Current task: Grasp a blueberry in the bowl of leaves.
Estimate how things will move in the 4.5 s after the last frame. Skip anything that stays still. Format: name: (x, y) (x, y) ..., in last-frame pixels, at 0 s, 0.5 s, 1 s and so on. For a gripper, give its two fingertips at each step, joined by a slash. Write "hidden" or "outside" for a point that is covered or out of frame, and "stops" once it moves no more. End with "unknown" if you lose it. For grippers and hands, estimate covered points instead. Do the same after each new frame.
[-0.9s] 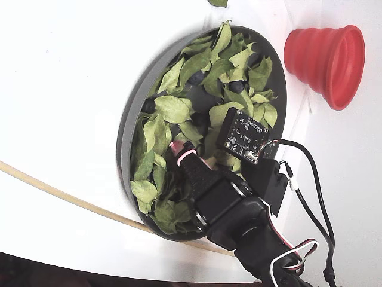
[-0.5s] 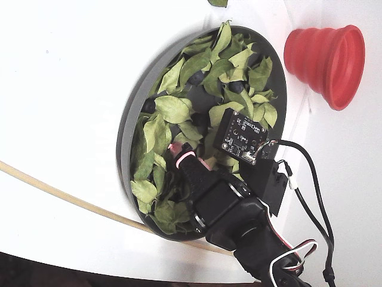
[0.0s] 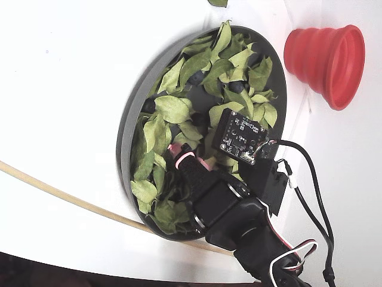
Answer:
black gripper with pink fingertips: (168, 148)/(174, 148) (177, 145)/(183, 146) (175, 150)/(182, 151) (180, 147)/(186, 148) (172, 154)/(179, 154) (168, 157)/(174, 158) (170, 156)/(176, 157) (172, 157)/(177, 158) stops

